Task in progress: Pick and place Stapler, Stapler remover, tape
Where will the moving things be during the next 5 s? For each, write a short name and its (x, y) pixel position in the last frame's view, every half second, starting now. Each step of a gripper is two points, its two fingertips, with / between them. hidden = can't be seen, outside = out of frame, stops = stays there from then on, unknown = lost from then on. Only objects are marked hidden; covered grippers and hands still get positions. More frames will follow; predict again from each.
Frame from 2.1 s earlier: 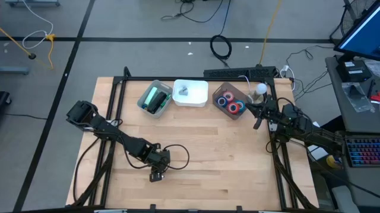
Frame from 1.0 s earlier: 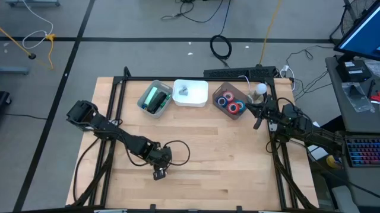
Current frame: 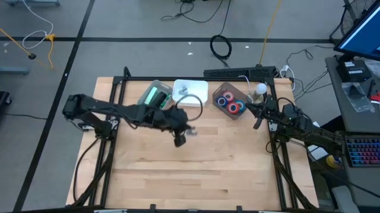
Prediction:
small lavender staple remover: (191, 132) (195, 103) (198, 95) hidden hidden hidden hidden hidden (194, 98) stops
robot's left gripper: (190, 129)/(190, 129) (193, 99)/(193, 99) (196, 88)/(196, 88) (191, 89)/(191, 89) (193, 93)/(193, 93) (193, 94)/(193, 94) (193, 94)/(194, 96) (193, 84)/(194, 86) (179, 87)/(180, 89) (157, 99)/(158, 102) (158, 116)/(158, 119)

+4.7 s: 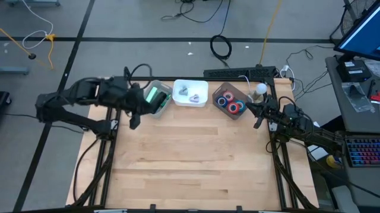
robot's left gripper: (155, 106)/(155, 109) (158, 121)/(158, 124) (148, 119)/(148, 122) (146, 124)/(146, 127) stops
robot's right gripper: (245, 104)/(245, 104) (245, 104)/(245, 104) (245, 104)/(245, 104) (245, 104)/(245, 104) (243, 107)/(243, 107) (238, 114)/(238, 114) stops

